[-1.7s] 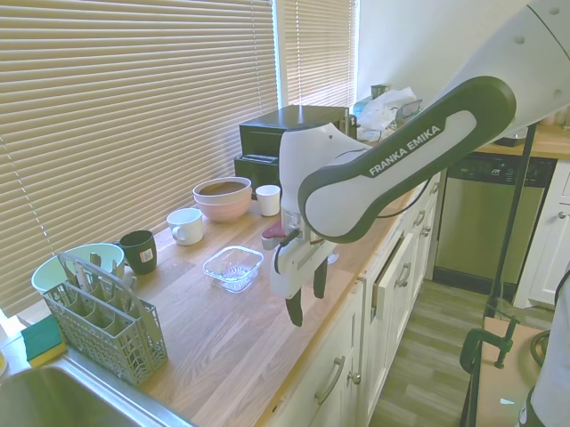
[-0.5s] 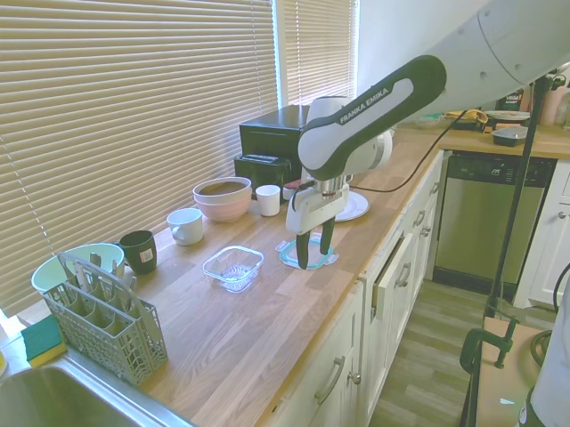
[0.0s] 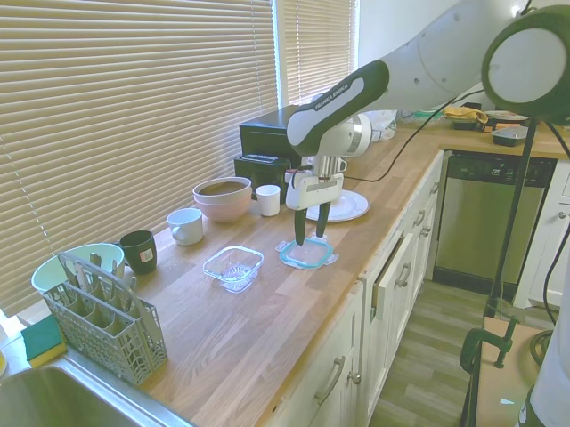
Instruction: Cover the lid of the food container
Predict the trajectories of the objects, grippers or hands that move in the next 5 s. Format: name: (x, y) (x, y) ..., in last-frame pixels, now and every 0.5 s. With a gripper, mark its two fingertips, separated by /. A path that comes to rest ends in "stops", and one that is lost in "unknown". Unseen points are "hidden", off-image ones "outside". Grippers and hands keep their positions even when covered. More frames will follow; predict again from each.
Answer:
clear lid with teal rim: (306, 253) (306, 253) (306, 253) (306, 253) (306, 253) (306, 253) (304, 255) (302, 254) (299, 244) (293, 235) (281, 228)
gripper: (319, 237)/(302, 244) (322, 229)/(306, 233) (325, 233)/(309, 236) (317, 237)/(302, 240) (316, 239)/(301, 241) (317, 240)/(302, 242) (316, 242)/(307, 243) (312, 244)/(309, 245) (306, 230)/(306, 230) (293, 202)/(293, 202) (273, 195)/(273, 195)

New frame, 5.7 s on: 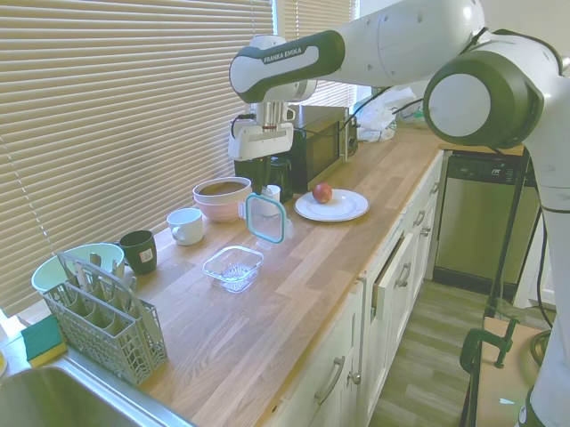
clear lid with teal rim: (265, 219) (252, 223) (243, 234) (240, 245) (239, 252) (237, 256) (236, 259) (237, 256) stops
gripper: (260, 191)/(260, 191) (243, 194)/(243, 194) (227, 215)/(227, 215) (219, 227)/(219, 227) (212, 251)/(212, 251) (209, 258)/(209, 258) (208, 264)/(208, 264) (211, 262)/(211, 262) (213, 256)/(209, 260) (223, 247)/(212, 259) (224, 240)/(205, 261)

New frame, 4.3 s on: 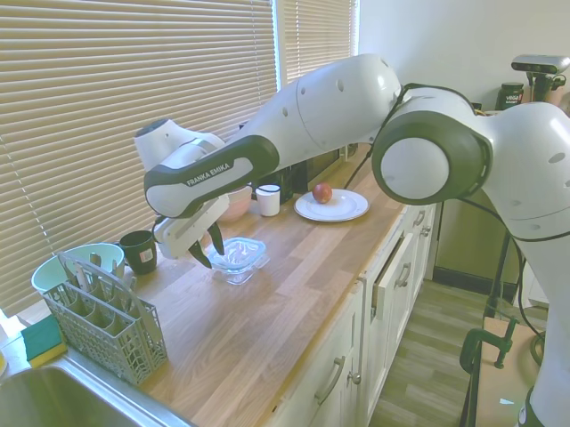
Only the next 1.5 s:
gripper: (217, 252)/(210, 261) (225, 244)/(211, 260) (225, 233)/(204, 254) (256, 216)/(235, 234)

